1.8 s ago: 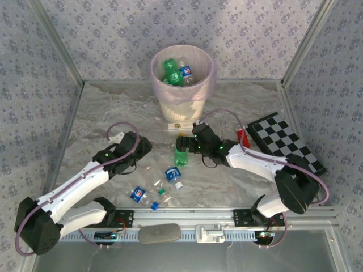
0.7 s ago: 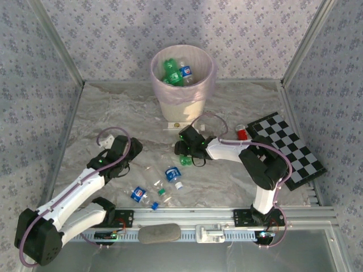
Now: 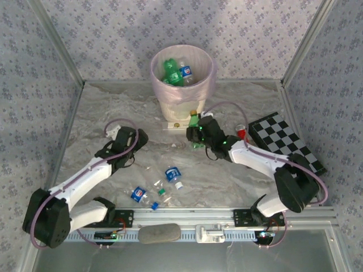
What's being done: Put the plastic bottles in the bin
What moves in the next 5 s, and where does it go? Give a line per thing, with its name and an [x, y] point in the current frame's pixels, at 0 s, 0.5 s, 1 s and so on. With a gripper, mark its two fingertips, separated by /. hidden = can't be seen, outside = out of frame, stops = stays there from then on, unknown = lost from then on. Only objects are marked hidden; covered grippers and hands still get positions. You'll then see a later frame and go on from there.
green bottle with yellow cap: [196, 130] [210, 85] [208, 54] [188, 54] [184, 68] [189, 77] stops
robot's left gripper: [126, 148]/[141, 135] [132, 139]/[150, 130] [132, 138]/[151, 131] [129, 139]/[148, 132] [129, 140]/[147, 133] [128, 141]/[147, 134] [127, 150]/[146, 143] [120, 180]/[139, 168] [123, 200]/[141, 186] [132, 196]/[145, 186] [133, 193]/[142, 185]
robot's right gripper: [190, 130]/[200, 130] [212, 90]/[224, 89] [203, 52]/[214, 50] [180, 54]/[190, 52] [174, 65]/[190, 61] [172, 62]/[192, 57] [184, 87]/[204, 81] [193, 114]/[211, 112] [197, 122]/[216, 121] [203, 122]/[222, 122] [205, 123]/[224, 123]

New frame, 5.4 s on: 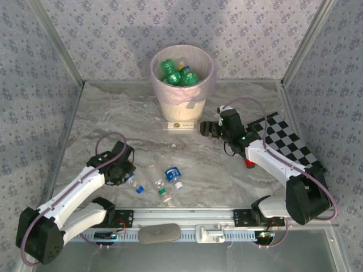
Pepsi bottle with blue cap: [129, 178] [121, 129] [144, 113] [167, 96] [189, 79] [191, 80] [191, 79] [190, 77] stops
robot's left gripper: [122, 177]/[130, 169] [111, 124]/[120, 117] [125, 63]/[135, 59] [184, 41]/[194, 45] [190, 60]/[203, 65] [186, 58]/[205, 65] [166, 64]/[187, 69] [113, 103]/[130, 94] [111, 133]/[126, 121] [112, 131]/[126, 119] [111, 130]/[126, 118]
robot's right gripper: [204, 125]/[223, 125] [203, 124]/[221, 124] [200, 125]/[219, 125] [203, 132]/[221, 133] [208, 131]/[226, 132] [208, 131]/[227, 132] [198, 131]/[216, 129] [176, 126]/[192, 117] [177, 130]/[190, 118] [176, 135]/[188, 121] [173, 137]/[185, 124]

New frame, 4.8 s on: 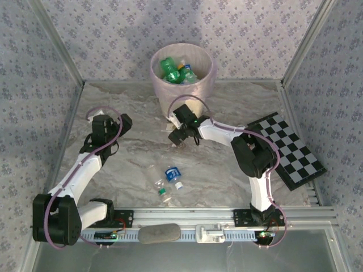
clear square bottle with white and yellow label: [181, 129] [181, 129] [181, 129] [181, 130] [181, 131] [181, 131] [174, 129] [176, 100] [183, 69] [192, 44] [187, 57]
robot's left gripper: [111, 130]/[126, 118] [111, 130]/[126, 118] [111, 130]/[126, 118] [111, 131]/[126, 119] [110, 130]/[125, 118] [110, 130]/[124, 118] [101, 134]/[114, 120] [102, 136]/[115, 121] [126, 125]/[143, 118] [142, 129]/[160, 126] [137, 129]/[156, 126]
robot's right gripper: [174, 137]/[187, 123] [174, 135]/[187, 121] [177, 136]/[188, 122] [175, 138]/[185, 127] [176, 141]/[184, 131] [176, 140]/[182, 132] [169, 134]/[175, 126] [169, 110]/[176, 103] [182, 72]/[192, 68] [187, 45]/[197, 43] [182, 60]/[193, 58]

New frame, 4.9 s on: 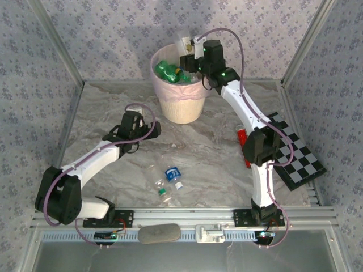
clear square bottle with white and yellow label: [187, 54] [189, 66] stops
clear bottle with green label: [159, 184] [159, 184] [159, 184] [159, 184] [159, 184] [154, 186] [151, 185] [142, 171] [136, 137] [135, 95] [155, 62]
robot's left gripper: [138, 129]/[157, 126] [134, 128]/[153, 125] [133, 137]/[153, 134] [135, 165]/[156, 163] [142, 176]/[163, 175] [142, 181]/[162, 179] [144, 181]/[157, 179] [139, 171]/[149, 168] [117, 140]/[126, 134] [120, 90]/[130, 86] [148, 51]/[159, 53]
robot's right gripper: [183, 58]/[192, 56] [178, 58]/[197, 54] [187, 77]/[207, 71] [196, 112]/[215, 109] [195, 116]/[214, 115] [194, 117]/[213, 115] [193, 117]/[211, 115] [192, 117]/[211, 115] [191, 118]/[210, 116] [191, 118]/[209, 116] [188, 122]/[207, 119]

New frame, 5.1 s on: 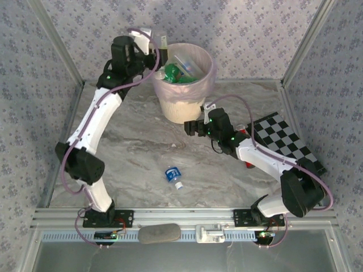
clear bottle with green label: [159, 56] [177, 64] [180, 68] [182, 72] stops
blue-label bottle with white cap: [172, 173] [172, 173] [172, 173] [172, 173] [172, 173] [173, 173] [176, 173] [179, 172] [190, 153] [202, 119] [207, 82]
robot's left gripper: [154, 48]/[165, 50] [176, 58]/[186, 62] [176, 65]/[190, 73] [164, 62]/[183, 70] [138, 100]/[159, 102] [113, 135]/[133, 127] [115, 145]/[133, 136] [120, 147]/[138, 138] [124, 142]/[142, 134] stops
robot's right gripper: [187, 122]/[206, 119] [186, 126]/[204, 120] [186, 127]/[205, 121] [182, 131]/[200, 124] [169, 149]/[185, 140] [158, 170]/[173, 158] [165, 174]/[179, 163] [171, 170]/[180, 164] [182, 147]/[193, 143] [195, 113]/[206, 110] [198, 77]/[210, 73]

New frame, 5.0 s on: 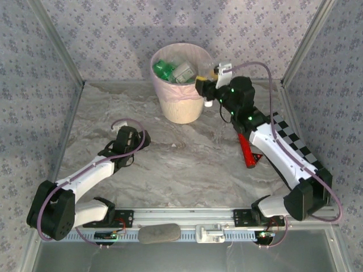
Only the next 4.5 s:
blue-label bottle with white cap: [207, 82] [200, 58] [197, 54] [200, 59] [202, 65] [201, 69] stops
robot's left gripper: [127, 143]/[144, 135] [127, 142]/[144, 134] [124, 141]/[142, 133] [123, 141]/[141, 133] [118, 139]/[137, 131] [106, 133]/[125, 124] [97, 133]/[116, 124] [95, 130]/[115, 124] [96, 131]/[115, 128] [98, 134]/[117, 130]
robot's right gripper: [198, 77]/[210, 74] [191, 54]/[202, 50] [189, 50]/[199, 47] [189, 56]/[202, 53] [191, 52]/[211, 47] [207, 85]/[228, 79] [232, 131]/[253, 128] [249, 129]/[269, 132] stops

